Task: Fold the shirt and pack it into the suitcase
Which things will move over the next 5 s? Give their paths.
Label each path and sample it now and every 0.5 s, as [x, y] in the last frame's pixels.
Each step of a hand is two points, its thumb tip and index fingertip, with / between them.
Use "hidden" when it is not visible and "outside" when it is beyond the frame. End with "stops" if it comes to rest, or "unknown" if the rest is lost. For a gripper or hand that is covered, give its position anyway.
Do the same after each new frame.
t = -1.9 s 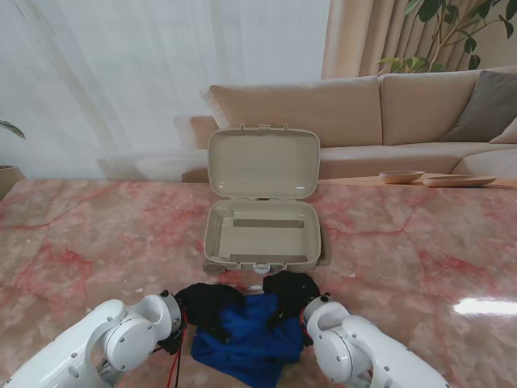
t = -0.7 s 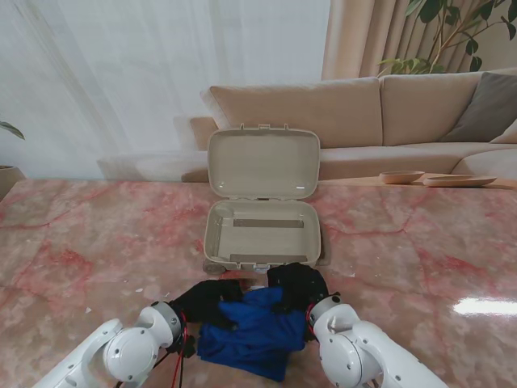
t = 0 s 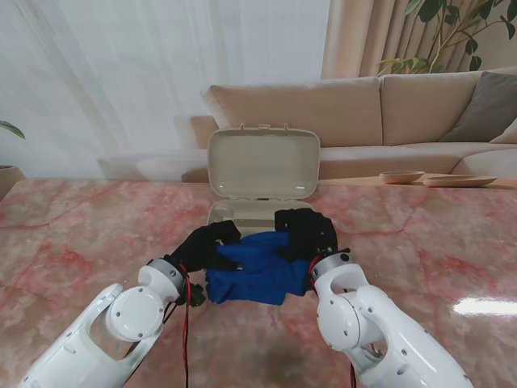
blue shirt: [258, 268] [257, 231] [256, 228] [257, 231] [258, 234] stops
left hand: [241, 268]/[238, 239] [243, 226]/[235, 203] [243, 221]/[234, 201] [245, 222]/[239, 203] [245, 224]/[242, 207] [246, 230]/[246, 208] [242, 237]/[245, 212] [231, 236]/[235, 210] [223, 230]/[223, 206] [206, 238]/[202, 219] [192, 237]/[182, 226]
right hand: [278, 252]/[277, 228] [273, 217]/[271, 193] [269, 216]/[267, 194] [270, 220]/[268, 198] [269, 224]/[268, 204] [271, 225]/[270, 205] [271, 224]/[272, 204] [272, 219]/[276, 201] [276, 218]/[282, 199] [291, 220]/[301, 205] [308, 224]/[322, 213]

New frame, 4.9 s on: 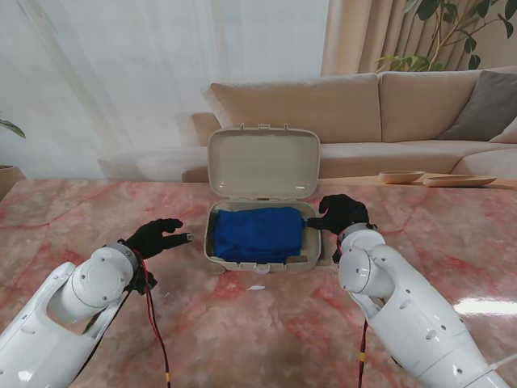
blue shirt: [258, 235] [258, 235] [258, 235] [256, 235] [252, 237] [247, 243] [244, 250] [242, 257] [242, 263] stops
small beige suitcase: [263, 200] [263, 200] [263, 200] [262, 200] [259, 201] [255, 207] [251, 214] [249, 219] [249, 224] stops
left hand: [191, 237]/[182, 225] [194, 236]/[184, 231] [198, 238]/[190, 237] [206, 236]/[199, 238] [208, 238]/[200, 239] [205, 245]/[195, 242] [202, 255]/[192, 248] [200, 264]/[189, 256] [199, 269]/[187, 259] [197, 273]/[186, 260] [190, 270]/[181, 257]
right hand: [307, 222]/[321, 211] [313, 230]/[328, 222] [309, 234]/[323, 229] [303, 239]/[319, 232] [299, 245]/[314, 236] [295, 255]/[311, 245] [293, 270]/[309, 257] [291, 285]/[307, 270] [291, 293]/[307, 277] [295, 287]/[310, 275] [305, 273]/[319, 265]

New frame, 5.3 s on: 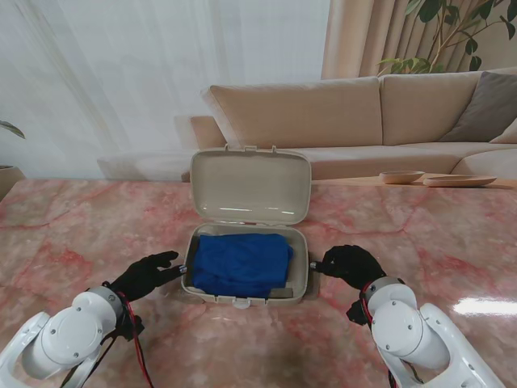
small beige suitcase: [248, 226] [248, 226] [248, 226] [248, 226] [248, 226] [248, 227] [247, 230] [247, 235] [246, 242] [246, 248] [245, 254]
left hand: [186, 268]/[178, 255] [180, 260]/[170, 244] [183, 259]/[173, 244] [186, 260]/[176, 246] [187, 261]/[177, 247] [184, 263]/[174, 249] [178, 269]/[167, 255] [173, 275]/[163, 260] [173, 277]/[163, 263] [172, 278]/[161, 264] [168, 280]/[156, 265]
right hand: [311, 265]/[324, 260] [325, 207]/[338, 192] [316, 180]/[329, 167] [305, 180]/[317, 168] [296, 180]/[310, 169] [295, 183]/[309, 171] [298, 189]/[310, 175] [301, 198]/[310, 182] [304, 210]/[310, 193] [306, 222]/[310, 203] [308, 234]/[310, 214]

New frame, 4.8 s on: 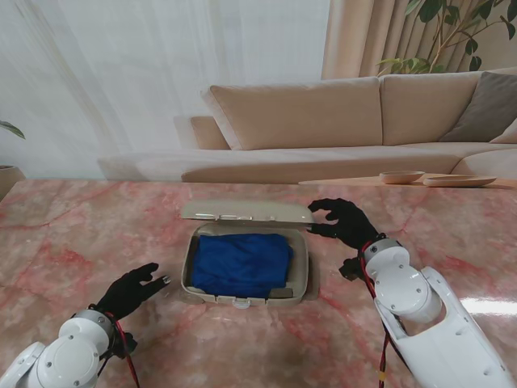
small beige suitcase: [246, 251] [245, 258] [245, 261] stops
left hand: [169, 280]/[158, 265] [166, 280]/[155, 266] [166, 282]/[155, 268] [166, 282]/[156, 268] [166, 280]/[160, 266] [167, 278]/[163, 263] [169, 275]/[169, 258] [185, 276]/[194, 261] [207, 288]/[223, 281] [214, 304]/[230, 297] [219, 322]/[231, 313]
right hand: [307, 228]/[309, 208] [310, 241]/[311, 223] [314, 247]/[315, 232] [310, 253]/[312, 237] [281, 254]/[281, 236] [258, 257]/[255, 237] [249, 262]/[243, 242] [245, 264]/[238, 244] stops

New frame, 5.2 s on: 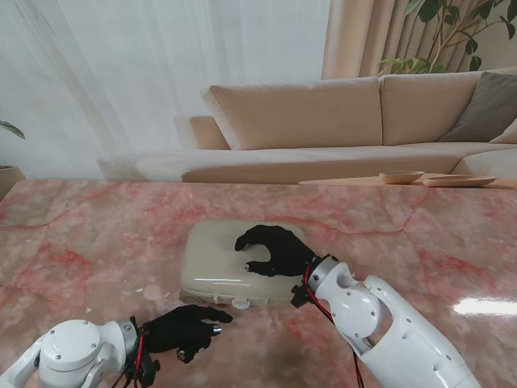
left hand: [221, 329]/[232, 319] [226, 324]/[235, 312] [230, 321]/[240, 309] [231, 321]/[243, 308] [228, 321]/[243, 308] [227, 318]/[244, 305] [228, 314]/[246, 299] [225, 307]/[243, 291] [211, 287]/[226, 270] [188, 252]/[199, 236] [170, 224]/[174, 209]
right hand: [246, 267]/[238, 247] [245, 267]/[237, 248] [244, 267]/[236, 248] [244, 267]/[235, 248] [244, 267]/[235, 248] [243, 267]/[235, 248] [244, 266]/[235, 248] [245, 265]/[236, 247] [252, 253]/[246, 234] [277, 228]/[275, 208] [307, 210]/[309, 192]

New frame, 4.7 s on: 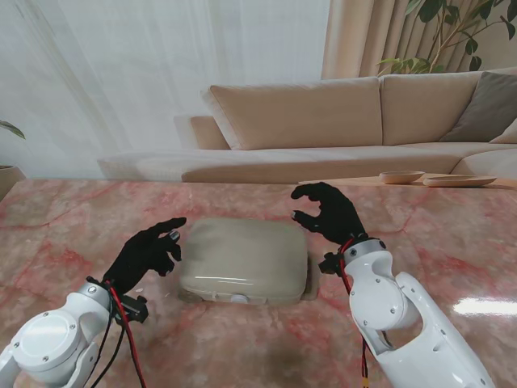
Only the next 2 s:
left hand: [178, 234]/[186, 220] [165, 217]/[166, 201] [157, 214]/[154, 200] [150, 228]/[146, 215] [152, 234]/[148, 221]
right hand: [292, 214]/[293, 196] [318, 207]/[322, 190] [333, 209]/[338, 195] [334, 215]/[341, 203] [334, 218]/[342, 208]

